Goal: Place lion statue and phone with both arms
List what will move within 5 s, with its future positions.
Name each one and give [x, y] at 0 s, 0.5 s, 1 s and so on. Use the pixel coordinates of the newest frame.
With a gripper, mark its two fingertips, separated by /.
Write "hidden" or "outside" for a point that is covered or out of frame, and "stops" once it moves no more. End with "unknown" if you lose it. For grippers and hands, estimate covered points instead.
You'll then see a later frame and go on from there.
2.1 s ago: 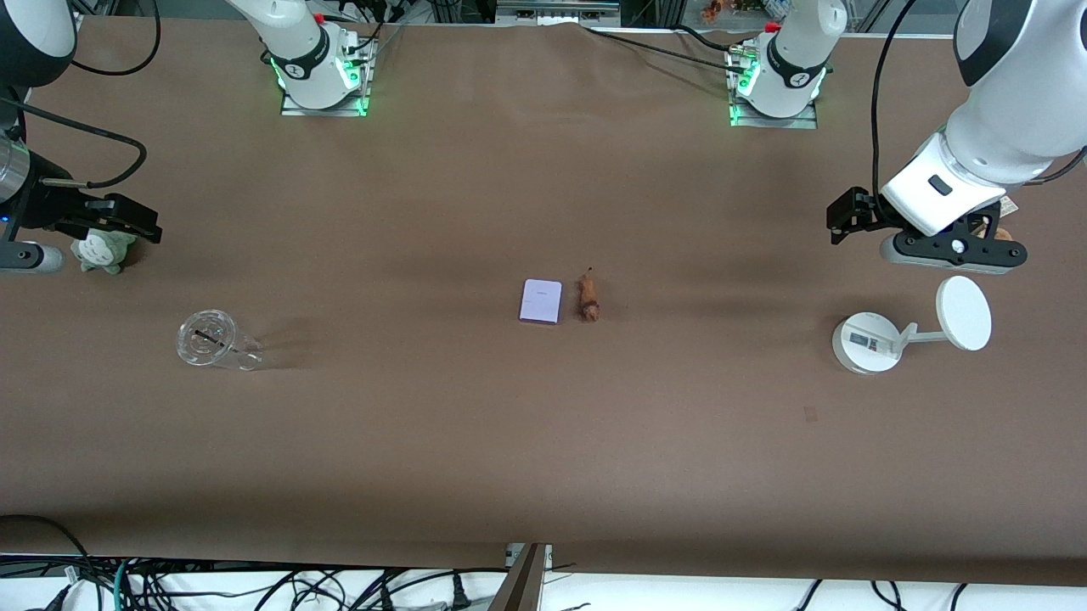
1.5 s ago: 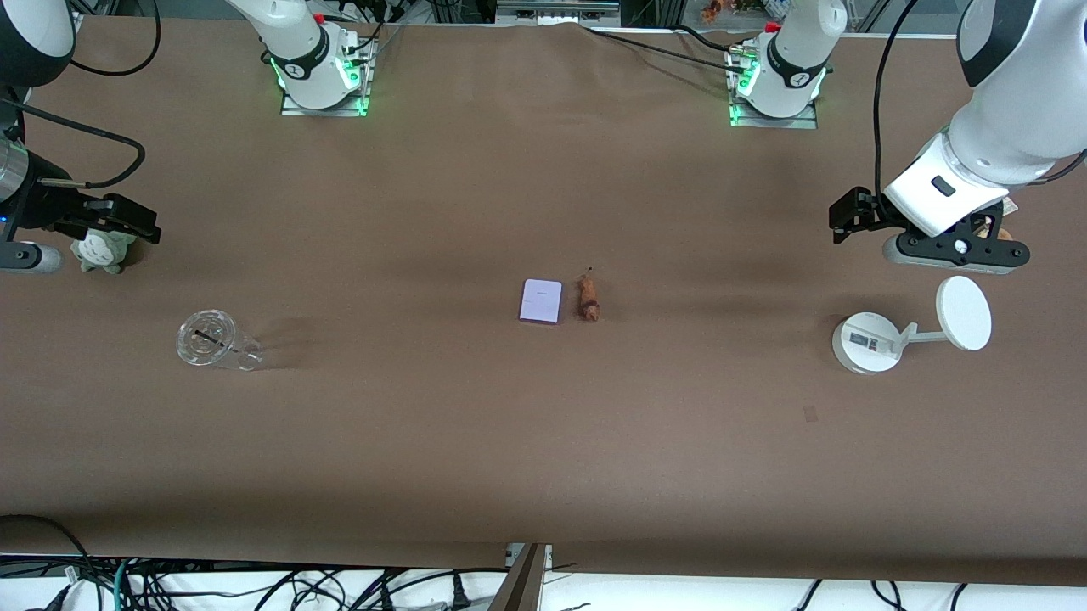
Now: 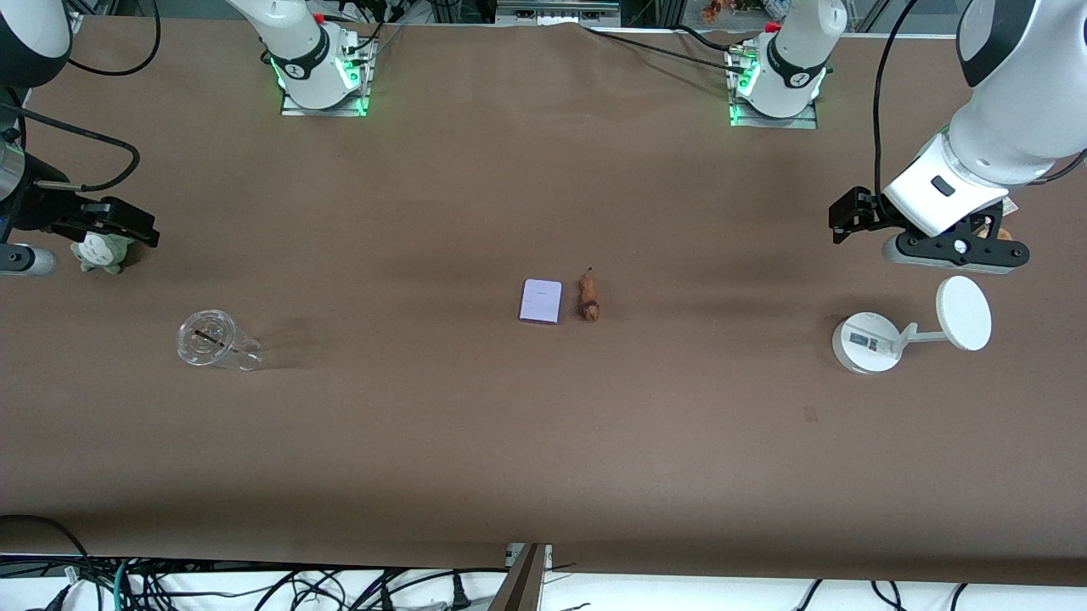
brown lion statue: [588, 297] [588, 297] [588, 297] [588, 297] [588, 297] hidden hidden hidden hidden [785, 322] hidden
robot's left gripper: [838, 237]/[905, 244] [836, 237]/[904, 245] [779, 247]/[840, 260] [664, 292]/[717, 296] [588, 324]/[634, 321] [561, 299]/[605, 296] [574, 302]/[603, 301] [604, 312]/[621, 310] [709, 322]/[728, 322] [770, 333]/[789, 335] [784, 338]/[802, 340]
robot's right gripper: [88, 237]/[154, 241] [97, 242]/[161, 247] [142, 263]/[204, 264] [152, 281]/[213, 281] [223, 329]/[278, 330] [308, 338]/[360, 340] [357, 336]/[407, 341] [401, 334]/[448, 341] [458, 318]/[503, 327] [511, 294]/[555, 300] [520, 291]/[563, 294]

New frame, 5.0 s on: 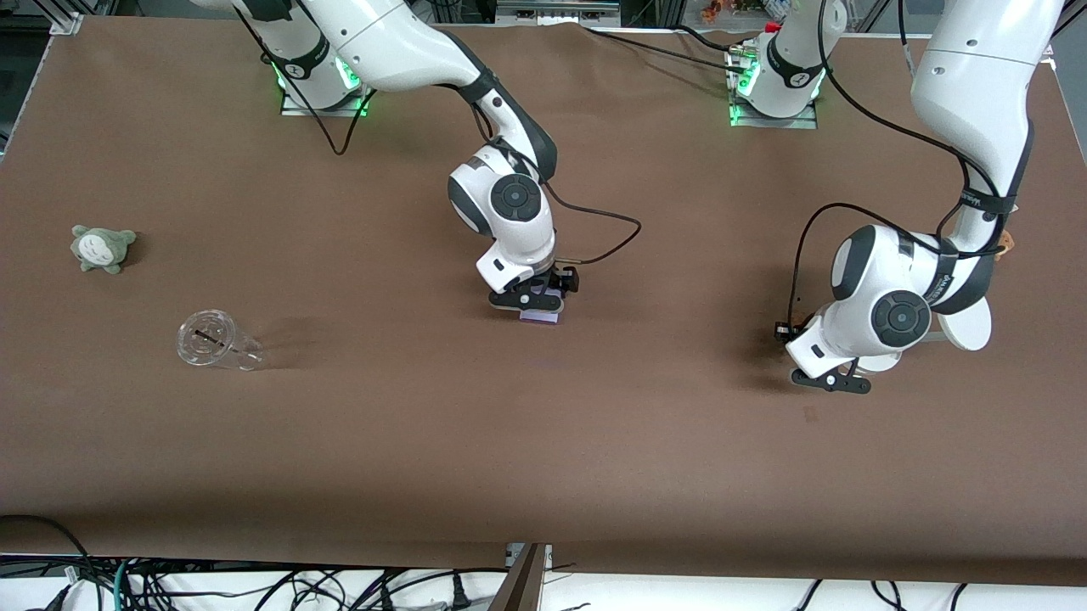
lavender folded phone: [540, 300] [540, 300] [540, 300] [508, 324] [370, 368] [326, 358] stops
robot's left gripper: [785, 338]/[803, 340] [786, 337]/[804, 340] [780, 336]/[823, 343] [812, 317]/[869, 326] [855, 275]/[921, 281] [895, 248]/[969, 251] [886, 225]/[955, 227] [875, 230]/[944, 233] stops
robot's right gripper: [520, 290]/[563, 294] [523, 297]/[565, 300] [527, 299]/[563, 301] [487, 323]/[525, 325] [347, 363]/[388, 363] [304, 355]/[343, 356] [296, 350]/[334, 351] [295, 355]/[337, 355] [207, 365]/[262, 360] [127, 318]/[190, 313] [102, 276]/[168, 270]

